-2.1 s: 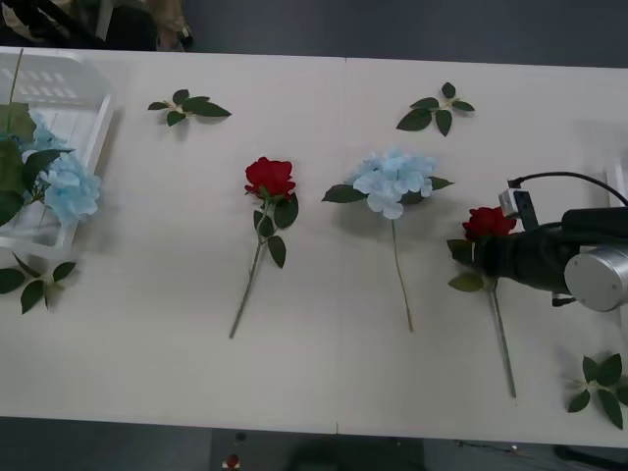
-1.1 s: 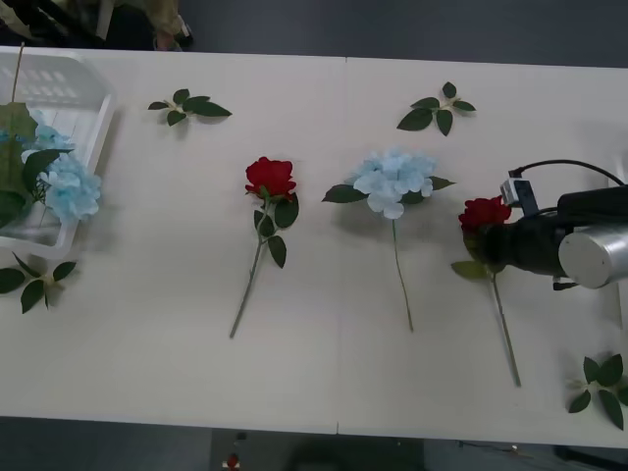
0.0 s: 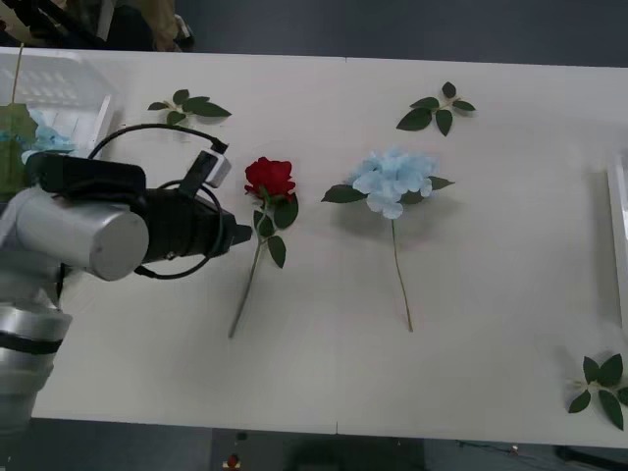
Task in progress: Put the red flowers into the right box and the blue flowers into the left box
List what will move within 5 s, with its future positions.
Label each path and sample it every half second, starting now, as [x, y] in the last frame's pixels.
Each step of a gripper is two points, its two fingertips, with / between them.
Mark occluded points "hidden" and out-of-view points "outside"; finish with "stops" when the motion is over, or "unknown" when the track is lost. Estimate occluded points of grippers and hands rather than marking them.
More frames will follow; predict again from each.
red rose: [268, 215] [268, 215] [268, 215] [268, 215] [274, 196] [287, 101] [336, 58] [429, 74] [472, 82] stops
robot's left gripper: [246, 230]/[208, 209] [261, 215]/[225, 195] [282, 239]/[248, 218] [270, 232]/[260, 226] [261, 223]/[261, 223] [271, 122]/[270, 122] [321, 82]/[321, 82] [434, 104]/[434, 104] [458, 122]/[458, 121] stops
robot's right gripper: outside outside outside outside [603, 177]/outside [569, 200]/[621, 186] [527, 207]/[576, 190] [459, 209]/[500, 186] [423, 255]/[457, 221] [387, 246]/[420, 212] [378, 220]/[384, 214]

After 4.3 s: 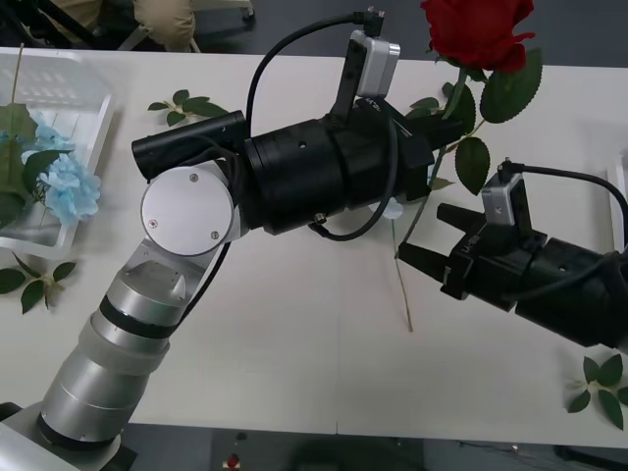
red rose: [472, 82] [469, 84] [466, 85] [467, 86] [488, 108] [596, 152] hidden hidden hidden hidden hidden
robot's left gripper: [458, 122]/[458, 121] [459, 121]/[459, 121] [459, 122]/[459, 122] [480, 138]/[440, 108] [487, 144]/[433, 105] [399, 149]/[363, 109] [306, 231]/[279, 182] [286, 254]/[269, 204] [303, 273]/[290, 218] stops
robot's right gripper: [401, 245]/[435, 211] [376, 236]/[395, 215] [381, 218]/[382, 217] [384, 221]/[384, 220] [418, 233]/[418, 232] [574, 267]/[574, 267] outside outside outside outside [575, 242]/outside

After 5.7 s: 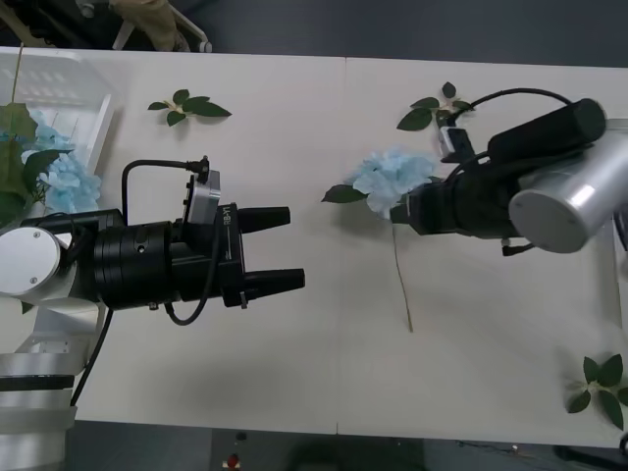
blue hydrangea: [391, 195] [391, 195] [401, 178] [417, 149] [434, 120] [422, 100] [391, 86] [366, 83] [343, 82] [335, 83] [335, 83]
robot's left gripper: [302, 273]/[290, 218] [302, 273]/[290, 218] [302, 273]/[290, 218] [302, 273]/[290, 218] [302, 273]/[290, 218] [302, 273]/[290, 218] [301, 274]/[290, 220] [304, 272]/[296, 236] [344, 235]/[329, 210] [385, 229]/[362, 203] [380, 222]/[370, 212]
robot's right gripper: [395, 215]/[444, 213] [364, 231]/[410, 227] [357, 239]/[397, 232] [377, 231]/[377, 231] [405, 186]/[405, 186] [427, 144]/[427, 144] [379, 139]/[380, 139] [331, 122]/[332, 122] [324, 138]/[324, 138] stops

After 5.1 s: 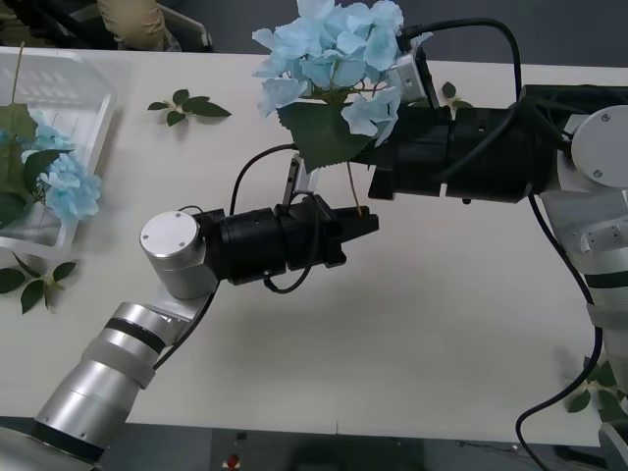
blue hydrangea: [335, 83] [341, 88] [300, 76] [245, 61] [83, 32] [5, 36] [3, 62] [10, 90] [15, 109] stops
robot's left gripper: [377, 219]/[372, 214] [374, 215]/[374, 215] [376, 216]/[376, 216] [354, 208]/[354, 208] [139, 176]/[140, 176] outside outside outside outside outside outside
robot's right gripper: [322, 141]/[322, 140] [321, 141]/[322, 139] [311, 161]/[332, 118] [329, 192]/[344, 138] [372, 245]/[369, 185] [386, 275]/[372, 213] [389, 281]/[374, 218] [361, 297]/[346, 234] [365, 326]/[351, 258] [353, 316]/[343, 249] [327, 296]/[328, 231]

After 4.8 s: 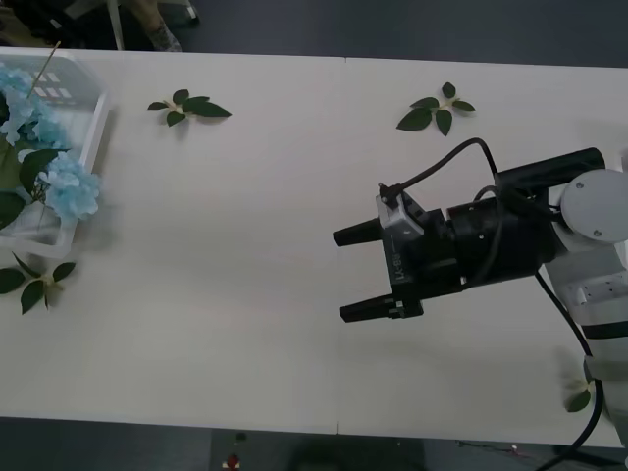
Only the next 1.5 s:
robot's left gripper: outside [129, 210]/[106, 174] [278, 276]/[259, 235] [317, 278]/[299, 231]

